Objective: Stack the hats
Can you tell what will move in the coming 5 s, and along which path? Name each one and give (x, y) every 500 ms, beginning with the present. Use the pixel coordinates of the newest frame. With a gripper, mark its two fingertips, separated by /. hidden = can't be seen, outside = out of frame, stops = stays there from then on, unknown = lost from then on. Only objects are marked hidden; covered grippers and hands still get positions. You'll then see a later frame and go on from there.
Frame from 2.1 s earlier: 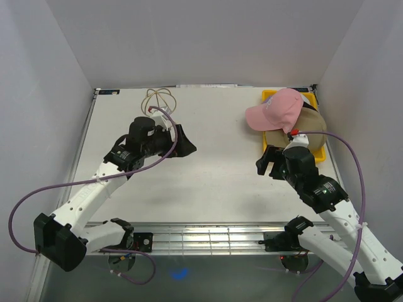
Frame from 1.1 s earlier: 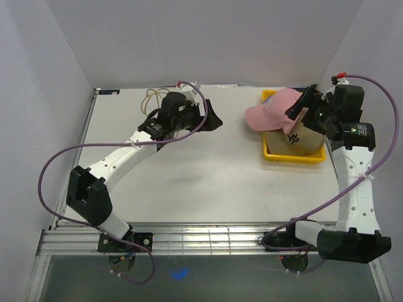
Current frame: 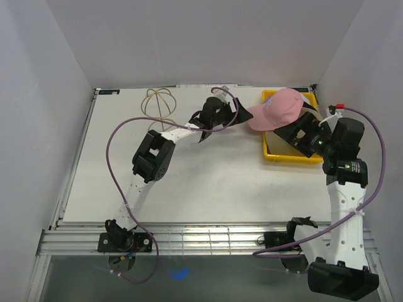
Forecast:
pink cap: (277, 111) (277, 111) (279, 111) (282, 111) (284, 109) (285, 92) (260, 55) (195, 46) (163, 65) (151, 82) (154, 97)
robot's left gripper: (239, 120)/(252, 116) (244, 120)/(254, 116) (250, 117)/(255, 113) (257, 111)/(257, 111) (260, 108)/(260, 108) (259, 92)/(260, 92) (230, 63)/(230, 62) (170, 63)/(171, 62) (138, 85)/(138, 85) (138, 94)/(138, 94) (137, 114)/(137, 113)
robot's right gripper: (276, 130)/(289, 140) (274, 127)/(287, 136) (274, 125)/(286, 135) (274, 124)/(286, 134) (276, 118)/(289, 127) (279, 108)/(292, 118) (281, 96)/(292, 107) (248, 94)/(260, 104) (231, 101)/(245, 108) (224, 111)/(238, 117) (220, 118)/(234, 123)

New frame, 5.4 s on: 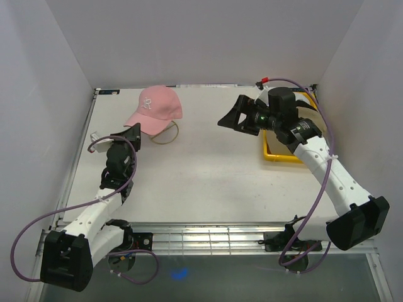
robot's left gripper: (138, 124)/(138, 123) (140, 132)/(140, 132) (144, 144)/(145, 137) (148, 147)/(150, 140) (157, 137)/(162, 131) (207, 129)/(217, 127) (217, 148)/(227, 149) (208, 157)/(218, 159) (202, 161)/(213, 164) stops
robot's right gripper: (218, 123)/(233, 127) (213, 127)/(228, 132) (208, 131)/(223, 135) (208, 133)/(224, 137) (224, 130)/(242, 134) (278, 122)/(297, 132) (313, 125)/(330, 140) (313, 127)/(329, 143) (314, 126)/(324, 136) (319, 129)/(320, 131) (315, 124)/(326, 134)

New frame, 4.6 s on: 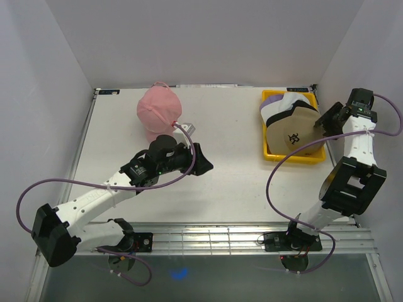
tan cap: (296, 131) (296, 131) (297, 131) (295, 126) (290, 119) (245, 116) (215, 111) (183, 101) (159, 94) (151, 93) (152, 102)
robot's left gripper: (202, 163)/(213, 166) (202, 164)/(213, 167) (201, 165)/(211, 168) (202, 166)/(213, 168) (210, 137)/(223, 139) (209, 127)/(218, 124) (203, 123)/(209, 120) (177, 117)/(178, 117) (145, 99)/(145, 99) (138, 100)/(138, 100) (141, 111)/(140, 111)
robot's right gripper: (316, 126)/(324, 134) (314, 125)/(324, 135) (315, 131)/(316, 133) (322, 121)/(323, 122) (311, 108)/(311, 108) (263, 105)/(263, 105) (230, 99)/(231, 100) (199, 93)/(204, 94) (192, 88)/(209, 92) (199, 95)/(217, 98) (200, 102)/(218, 105)

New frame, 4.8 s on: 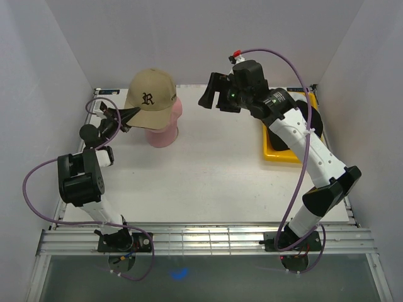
tan cap: (151, 100) (153, 105) (154, 109) (155, 116) (154, 120) (154, 121) (154, 123) (154, 121) (153, 123) stops
robot's left gripper: (140, 108)/(139, 108) (143, 117)/(142, 116) (142, 120)/(142, 119) (145, 130)/(144, 129) (147, 137)/(145, 135) (149, 142)/(146, 136) (150, 147)/(145, 138) (147, 144)/(145, 136) (146, 149)/(145, 142) (144, 152)/(144, 143) (142, 155)/(143, 144)
robot's right gripper: (199, 102)/(218, 105) (200, 106)/(218, 108) (198, 109)/(216, 111) (199, 120)/(216, 120) (198, 127)/(214, 126) (191, 133)/(206, 132) (187, 139)/(201, 137) (187, 141)/(201, 139) (185, 145)/(199, 143) (186, 149)/(199, 146) (187, 151)/(201, 149)

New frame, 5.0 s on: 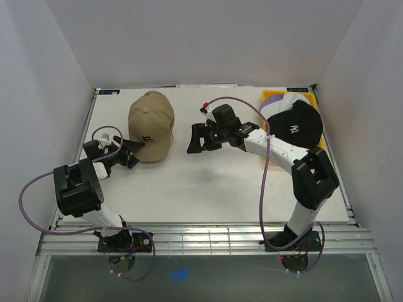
black cap: (295, 127) (295, 127) (295, 127) (295, 127) (295, 127) (295, 127) (295, 127) (296, 128) (303, 121) (294, 107) (253, 108)
robot's left gripper: (142, 155)/(143, 144) (138, 160)/(141, 146) (130, 153)/(135, 142) (123, 146)/(130, 135) (160, 123)/(174, 119) (188, 136)/(203, 137) (184, 136)/(200, 138) (183, 138)/(199, 140) (185, 140)/(203, 142) (199, 128)/(217, 130) (193, 110)/(205, 107)
robot's right gripper: (187, 151)/(201, 149) (188, 152)/(201, 149) (191, 153)/(205, 149) (222, 132)/(238, 132) (301, 118)/(316, 129) (314, 120)/(324, 134) (311, 117)/(319, 131) (311, 126)/(312, 127) (319, 116)/(319, 116) (310, 94)/(310, 94) (263, 96)/(264, 96)

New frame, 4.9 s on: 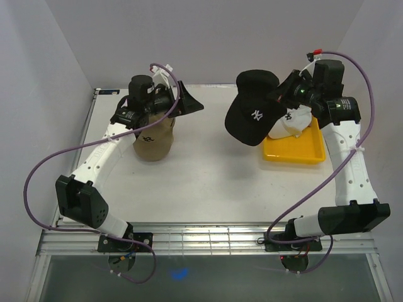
black cap: (256, 108) (233, 113) (225, 110) (210, 108) (193, 103) (173, 96) (159, 93) (149, 93) (145, 93) (145, 95) (144, 97)
robot's left gripper: (191, 110)/(204, 107) (201, 116)/(210, 113) (207, 118)/(209, 116) (207, 117)/(208, 117) (174, 95)/(174, 95) (152, 93)/(152, 92) (139, 95)/(139, 94) (130, 95)/(129, 94) (123, 93)/(123, 93) (122, 91)/(122, 90) (126, 102)/(125, 102)
robot's right gripper: (268, 95)/(268, 95) (243, 100)/(243, 100) (235, 95)/(235, 95) (225, 91)/(236, 97) (225, 95)/(239, 101) (188, 116)/(201, 122) (167, 115)/(179, 123) (157, 106)/(167, 116) (152, 101)/(161, 109) (149, 100)/(159, 107) (152, 105)/(163, 112)

